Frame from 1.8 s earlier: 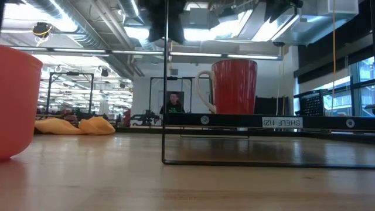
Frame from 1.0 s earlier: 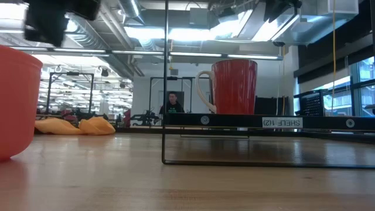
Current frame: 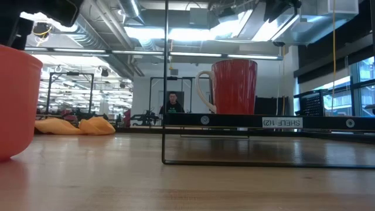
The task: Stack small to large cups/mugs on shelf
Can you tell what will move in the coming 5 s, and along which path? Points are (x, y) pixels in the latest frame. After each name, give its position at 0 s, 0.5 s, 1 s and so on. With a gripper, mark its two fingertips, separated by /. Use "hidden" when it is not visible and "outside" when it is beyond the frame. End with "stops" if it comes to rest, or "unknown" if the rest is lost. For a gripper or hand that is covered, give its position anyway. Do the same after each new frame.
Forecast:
orange plastic mug: (13, 103) (9, 95) (7, 90) hidden hidden hidden hidden hidden hidden hidden hidden

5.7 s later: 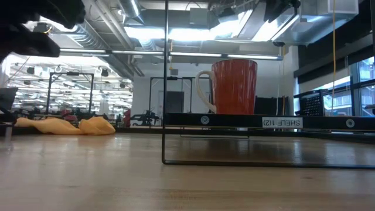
orange plastic mug: hidden (71, 70) (178, 36) (210, 30) (242, 24) (252, 35) (254, 48) (248, 54) (247, 58) (249, 60) (251, 64)
robot's left gripper: outside (91, 61)/(91, 60) (165, 44)/(165, 44) (192, 33)/(192, 33) (212, 26)/(212, 25) (229, 42)/(229, 41) (225, 59)/(226, 58) (221, 63)/(222, 62) (219, 69)/(219, 69) (216, 71)/(217, 71) (224, 76)/(225, 75)

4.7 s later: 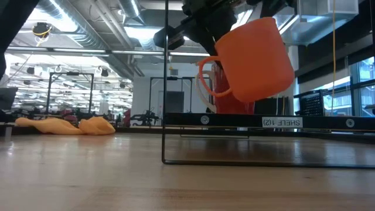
orange plastic mug: (250, 60) (251, 66) (252, 72) (255, 75) (259, 73) (260, 72) (258, 75) (251, 75) stops
robot's left gripper: (223, 69)/(224, 68) (226, 78)/(227, 77) (226, 78)/(227, 77) (226, 77)/(231, 75) (230, 75)/(236, 73) (230, 69)/(236, 66) (226, 60)/(232, 57) (220, 58)/(225, 55) (196, 43)/(201, 41) (206, 47)/(211, 45) (207, 60)/(212, 58)

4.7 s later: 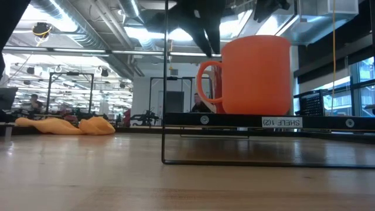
robot's left gripper: (209, 57)/(214, 55) (207, 59)/(212, 57) (207, 56)/(212, 54) (211, 52)/(216, 49) (208, 59)/(208, 59) (205, 75)/(205, 75) (215, 50)/(216, 50) outside outside outside outside
robot's right gripper: (254, 21)/(257, 23) (253, 21)/(257, 23) (253, 21)/(256, 23) (253, 21)/(256, 23) (253, 21)/(256, 23) (253, 21)/(256, 23) (252, 19)/(255, 21) outside/(247, 0) outside outside outside

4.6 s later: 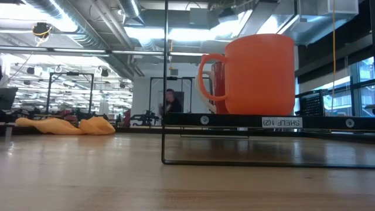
robot's left gripper: outside outside outside outside outside outside outside outside outside outside (132, 11)/(131, 8)

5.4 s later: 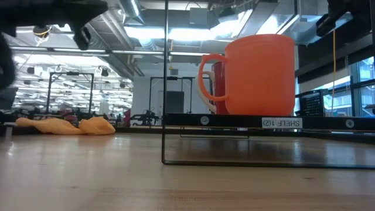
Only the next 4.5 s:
robot's left gripper: (110, 7)/(109, 5) (95, 3)/(94, 1) (97, 9)/(96, 7) (99, 40)/(99, 38) (90, 76)/(90, 75) (71, 57)/(70, 55) stops
robot's right gripper: outside outside outside (313, 4)/(304, 14) (301, 42)/(295, 50) (300, 46)/(295, 55) stops

